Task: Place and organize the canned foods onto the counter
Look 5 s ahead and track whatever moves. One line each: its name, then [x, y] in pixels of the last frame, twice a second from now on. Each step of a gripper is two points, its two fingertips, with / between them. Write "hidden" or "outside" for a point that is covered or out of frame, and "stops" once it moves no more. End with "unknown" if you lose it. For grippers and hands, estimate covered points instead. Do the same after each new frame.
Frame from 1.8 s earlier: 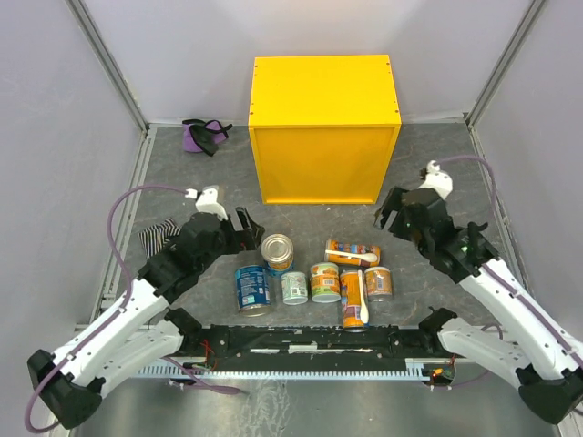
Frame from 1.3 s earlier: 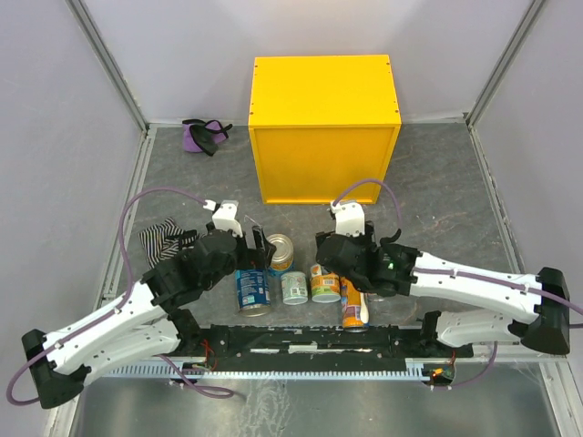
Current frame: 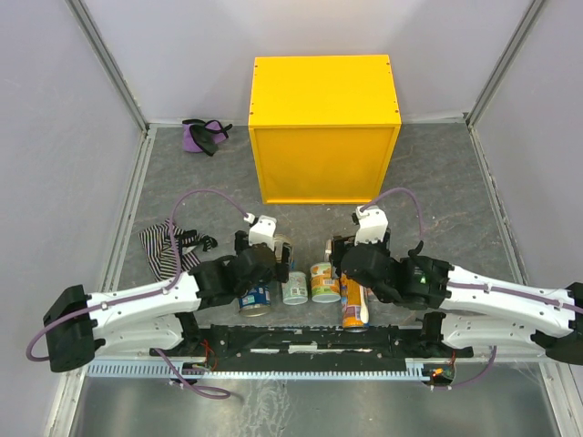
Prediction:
light blue Progresso soup can: [278, 254] [278, 254] [278, 254] [278, 254] [278, 253] [277, 245] [282, 230] [288, 220] [294, 209] [295, 201] [293, 195]
robot's left gripper: [259, 251]/[290, 259] [263, 248]/[293, 255] [265, 246]/[295, 253] [266, 246]/[295, 252] [258, 241]/[287, 246] [259, 234]/[288, 237] [262, 218]/[291, 214] [267, 215]/[290, 203] [275, 209]/[289, 191] [280, 203]/[288, 182] [283, 200]/[283, 178]
robot's right gripper: [330, 257]/[361, 251] [330, 258]/[361, 252] [327, 258]/[357, 251] [328, 259]/[358, 252] [326, 256]/[356, 250] [323, 253]/[353, 249] [316, 249]/[344, 247] [309, 233]/[332, 238] [305, 229]/[324, 236] [301, 219]/[317, 228] [301, 207]/[312, 219]

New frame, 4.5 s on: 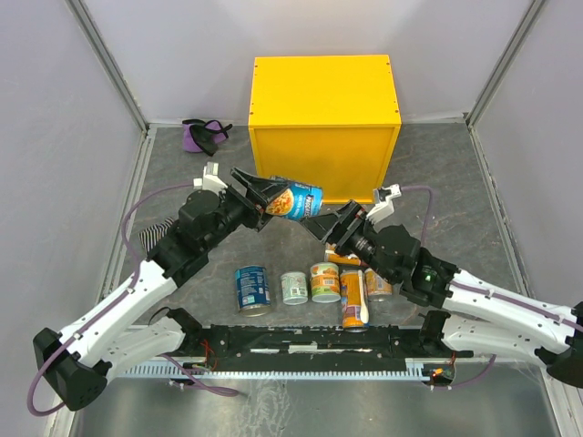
light blue Progresso soup can: [295, 200] [293, 195] [290, 191] [287, 190] [282, 182] [279, 173] [278, 170] [275, 165] [273, 166] [272, 165] [270, 161]
robot's left gripper: [281, 203]/[288, 182] [283, 200]/[283, 178] [282, 196]/[278, 174] [281, 197]/[275, 175] [278, 190]/[270, 169] [276, 187]/[266, 165] [278, 191]/[268, 169] [277, 191]/[266, 170] [272, 193]/[266, 173] [271, 189]/[268, 170] [268, 186]/[265, 168]
robot's right gripper: [301, 219]/[316, 228] [301, 207]/[312, 218] [306, 199]/[313, 212] [302, 194]/[309, 207] [289, 182]/[299, 195] [278, 168]/[290, 181] [275, 164]/[287, 178] [270, 158]/[279, 172] [270, 163]/[275, 175] [273, 160]/[276, 171] [270, 157]/[275, 167]

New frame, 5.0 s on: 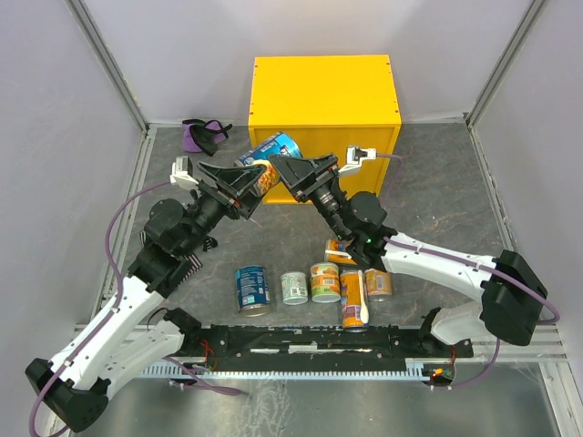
light blue Progresso soup can: [270, 161] [268, 158] [267, 157] [269, 149] [276, 140] [278, 110] [297, 76] [293, 76] [291, 83] [282, 88] [275, 80]
robot's left gripper: [267, 186]/[265, 168] [266, 184]/[263, 165] [266, 187]/[264, 167] [260, 183]/[255, 165] [257, 180]/[251, 162] [252, 179]/[245, 162] [252, 178]/[249, 160] [246, 177]/[244, 158] [237, 177]/[237, 159] [234, 178]/[234, 160] [229, 175]/[229, 156]
robot's right gripper: [270, 157]/[275, 167] [269, 153]/[275, 163] [265, 155]/[274, 162] [271, 141]/[284, 150] [270, 132]/[287, 140] [267, 98]/[285, 104] [288, 66]/[309, 72] [281, 68]/[307, 66] [277, 82]/[305, 70] [265, 102]/[295, 84] [261, 85]/[291, 70]

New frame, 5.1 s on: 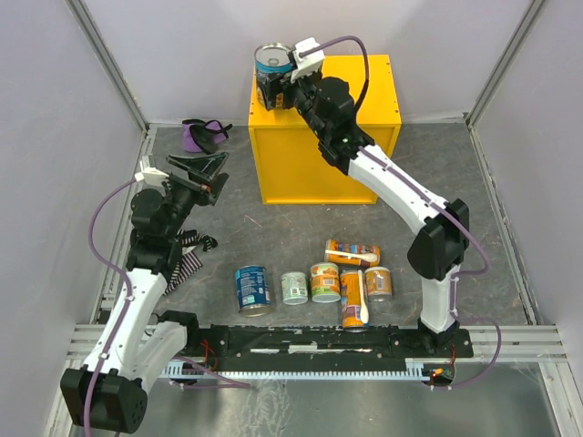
light blue Progresso soup can: [274, 76] [276, 59] stops
robot's left gripper: [226, 173]/[226, 154] [218, 172]/[217, 151] [214, 173]/[214, 151] [213, 173]/[213, 152] [214, 173]/[213, 152] [213, 173]/[212, 151] [209, 171]/[208, 150] [208, 184]/[210, 161] [205, 217]/[214, 193] [203, 247]/[215, 221] [199, 251]/[212, 226]
robot's right gripper: [260, 77]/[291, 63] [262, 57]/[293, 45] [260, 55]/[291, 42] [260, 54]/[290, 42] [262, 57]/[293, 45] [264, 78]/[296, 66] [275, 88]/[305, 78] [280, 96]/[311, 85] [265, 195]/[296, 179] [244, 276]/[276, 262] [240, 281]/[273, 275]

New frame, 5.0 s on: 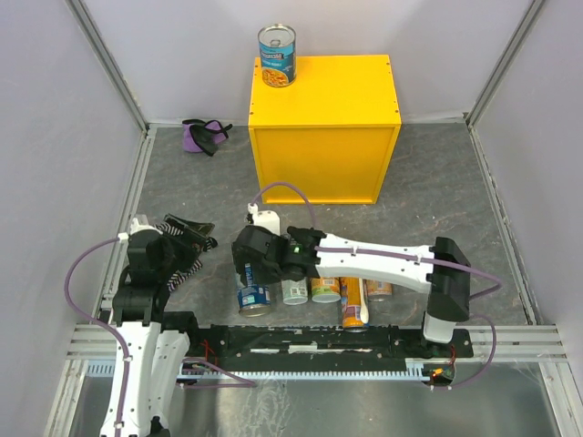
dark blue can: [253, 290] [253, 290] [253, 290] [253, 290] [253, 290] [253, 290] [253, 290] [255, 290] [263, 286] [261, 272] [258, 247]
robot's left gripper: [200, 250]/[212, 226] [198, 253]/[211, 229] [194, 253]/[208, 230] [193, 256]/[207, 232] [192, 256]/[206, 232] stops
robot's right gripper: [241, 281]/[273, 275] [236, 277]/[269, 272] [242, 280]/[275, 274] [239, 281]/[271, 275] [238, 281]/[269, 276] [238, 282]/[269, 277] [238, 283]/[269, 278] [238, 283]/[268, 278] [250, 282]/[279, 272] [246, 271]/[274, 257] [248, 262]/[275, 244]

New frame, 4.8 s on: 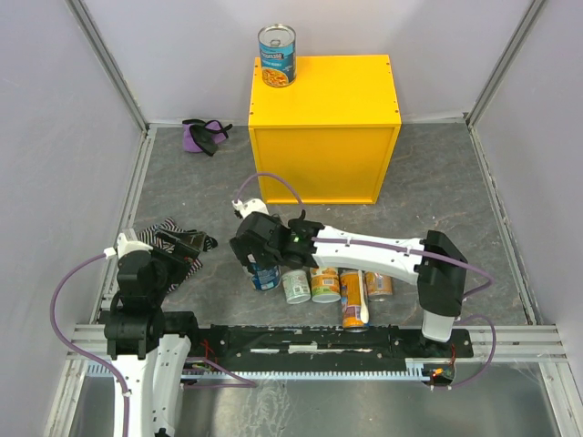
dark blue can: [263, 266] [250, 218] [249, 169] [259, 125] [269, 99] [277, 93] [274, 89] [273, 86] stops
robot's left gripper: [189, 257]/[202, 233] [188, 257]/[201, 233] [188, 257]/[202, 233] [188, 256]/[202, 231] [187, 248]/[201, 224] [190, 241]/[203, 217] [192, 237]/[204, 213] stops
robot's right gripper: [247, 266]/[275, 250] [230, 228]/[260, 207] [228, 163]/[263, 141] [243, 126]/[279, 105] [255, 91]/[293, 75] [258, 87]/[293, 75] [256, 81]/[291, 69] [256, 78]/[290, 66] stops

